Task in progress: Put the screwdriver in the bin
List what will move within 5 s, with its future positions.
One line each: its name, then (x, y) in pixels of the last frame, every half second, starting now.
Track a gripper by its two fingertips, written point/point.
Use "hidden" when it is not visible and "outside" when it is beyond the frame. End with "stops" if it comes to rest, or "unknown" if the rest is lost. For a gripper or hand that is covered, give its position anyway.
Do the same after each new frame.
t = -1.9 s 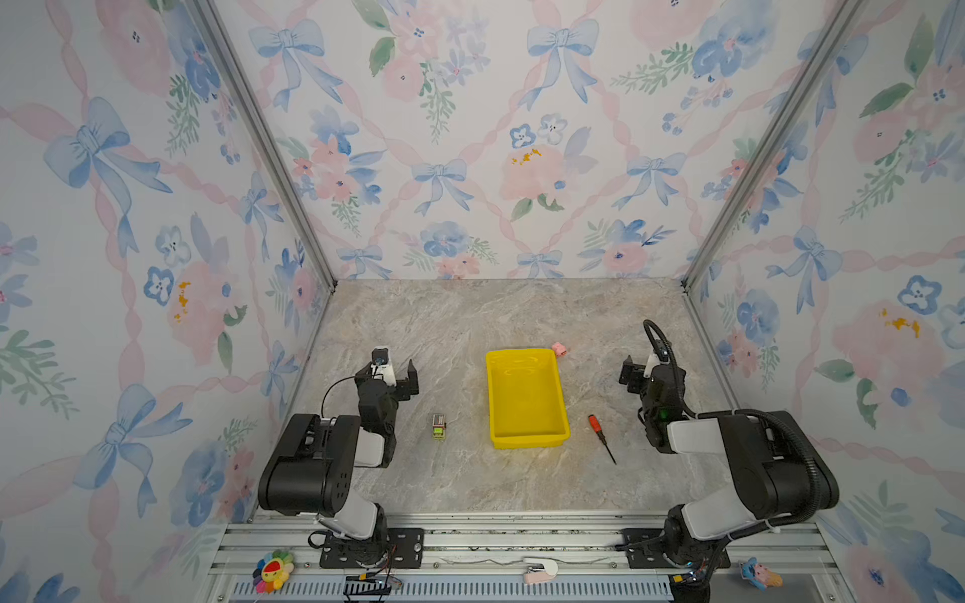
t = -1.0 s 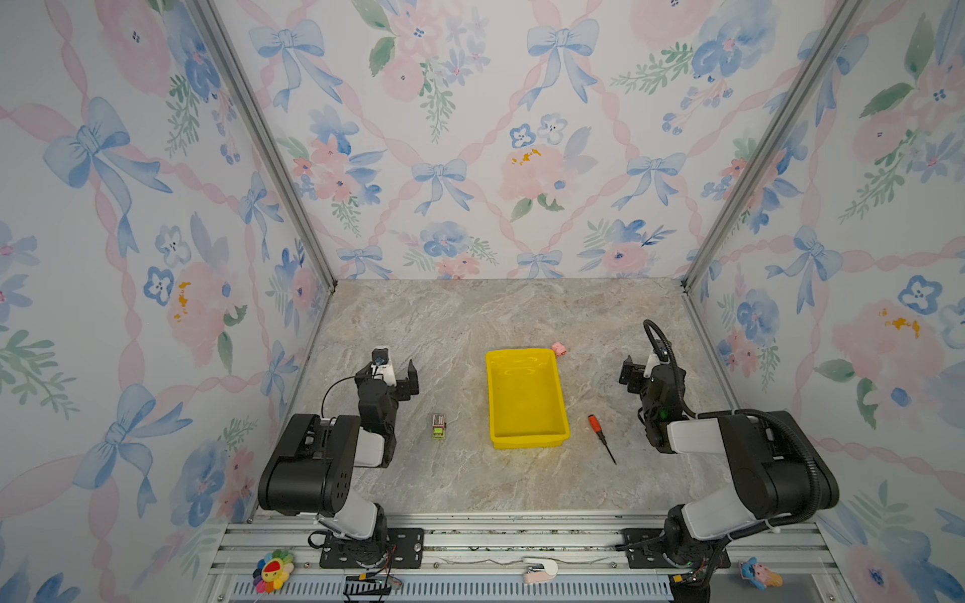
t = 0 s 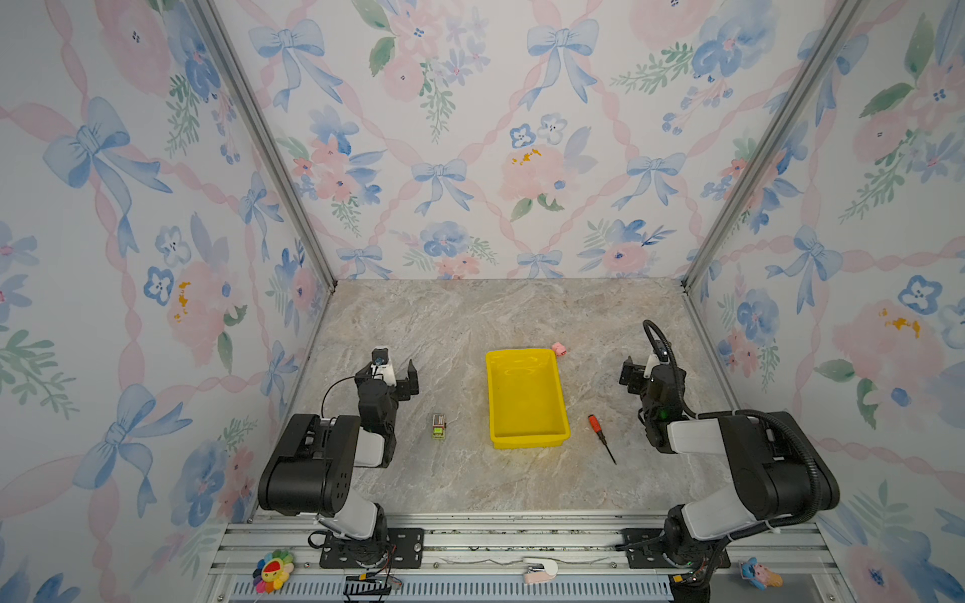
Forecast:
orange-handled screwdriver: (602, 437) (602, 437) (602, 437) (602, 437) (602, 437) (602, 437) (602, 437) (601, 438) (595, 440) (596, 422) (585, 380)
left gripper: (371, 362)/(412, 360) (364, 359)/(405, 356) (360, 344)/(400, 339) (408, 348)/(435, 347) (478, 365)/(486, 352) (526, 387)/(528, 366) (529, 401)/(533, 379) (523, 404)/(528, 380) (520, 403)/(524, 379) (507, 398)/(512, 374) (492, 393)/(495, 369)
right gripper: (629, 356)/(668, 357) (636, 349)/(675, 352) (626, 348)/(659, 351) (604, 365)/(616, 350) (589, 383)/(591, 362) (584, 407)/(586, 385) (584, 424)/(602, 416) (582, 427)/(604, 425) (584, 427)/(598, 426) (589, 411)/(600, 411) (579, 371)/(590, 371)

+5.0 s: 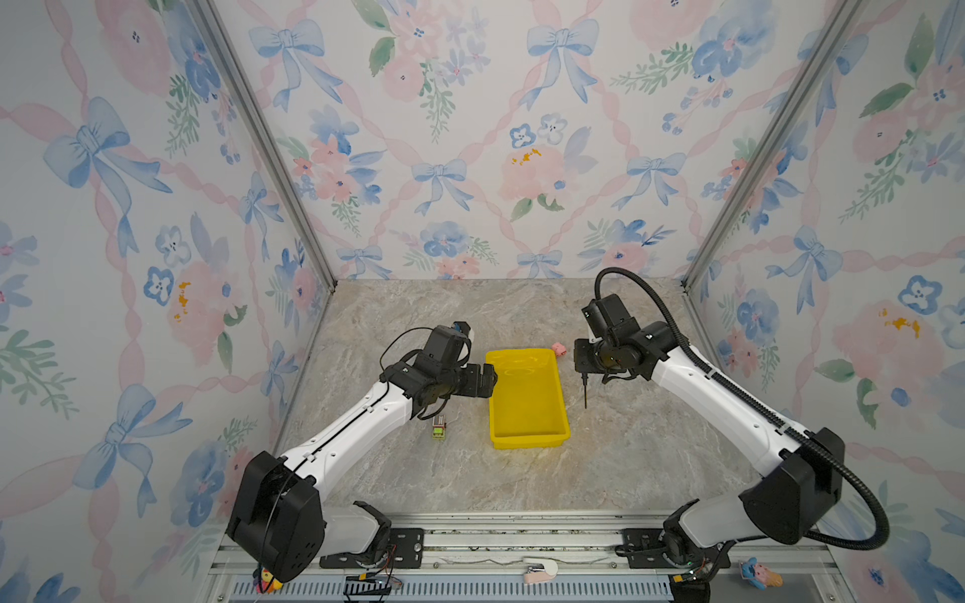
orange-handled screwdriver: (585, 380) (535, 384) (523, 390) (513, 399) stops
left gripper: (492, 393)/(495, 369) (472, 395)/(475, 369) (467, 399)/(470, 375) (465, 401)/(468, 376) (464, 401)/(467, 377) (464, 401)/(467, 377) (464, 402)/(467, 378) (448, 394)/(453, 371) (389, 368)/(417, 360) (377, 364)/(417, 360) (376, 361)/(418, 360)
right gripper: (579, 371)/(590, 371) (529, 375)/(540, 375) (517, 381)/(528, 381) (507, 388)/(517, 388) (504, 395)/(514, 395) (501, 395)/(519, 395) (503, 381)/(521, 383) (565, 365)/(568, 350) (627, 367)/(636, 345) (643, 371)/(656, 349) (640, 357)/(666, 354)

